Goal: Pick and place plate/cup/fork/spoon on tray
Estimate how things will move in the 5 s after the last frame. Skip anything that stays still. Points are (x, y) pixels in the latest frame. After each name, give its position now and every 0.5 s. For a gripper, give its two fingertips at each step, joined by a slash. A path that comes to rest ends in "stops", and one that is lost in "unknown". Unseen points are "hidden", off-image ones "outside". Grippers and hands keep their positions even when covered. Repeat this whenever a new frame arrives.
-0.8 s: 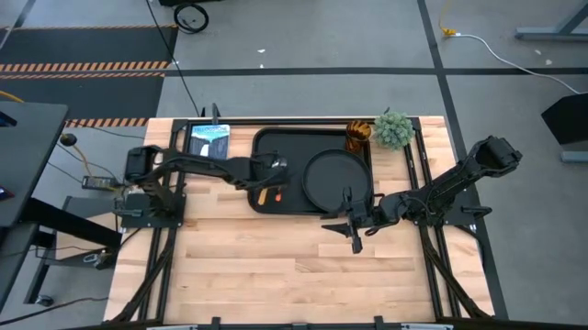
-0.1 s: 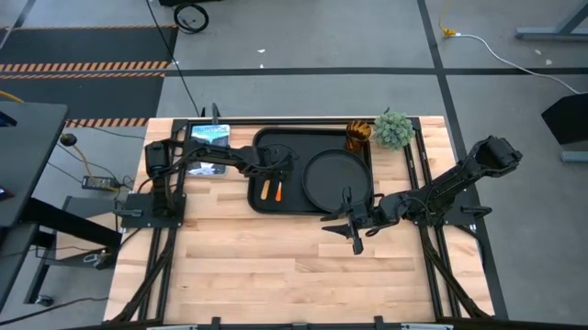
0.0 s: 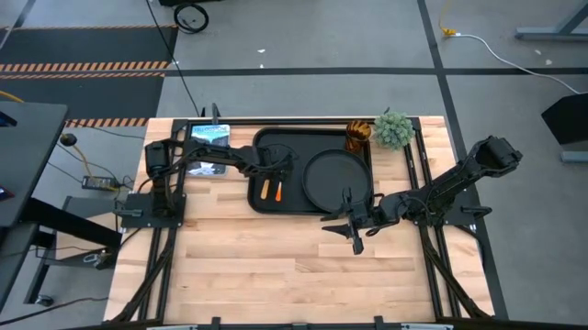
robot's left gripper: (268, 172)/(271, 173) (267, 174)/(273, 177) (279, 180)/(282, 184) (270, 194)/(270, 195) (258, 203)/(258, 204) (240, 212)/(240, 212) (226, 219)/(225, 219) (214, 224)/(214, 224) stops
robot's right gripper: (322, 228)/(320, 221) (336, 226)/(334, 219) (348, 208)/(347, 201) (353, 197)/(351, 191) (353, 193)/(352, 186) (352, 191)/(352, 186) (356, 173)/(356, 170) stops

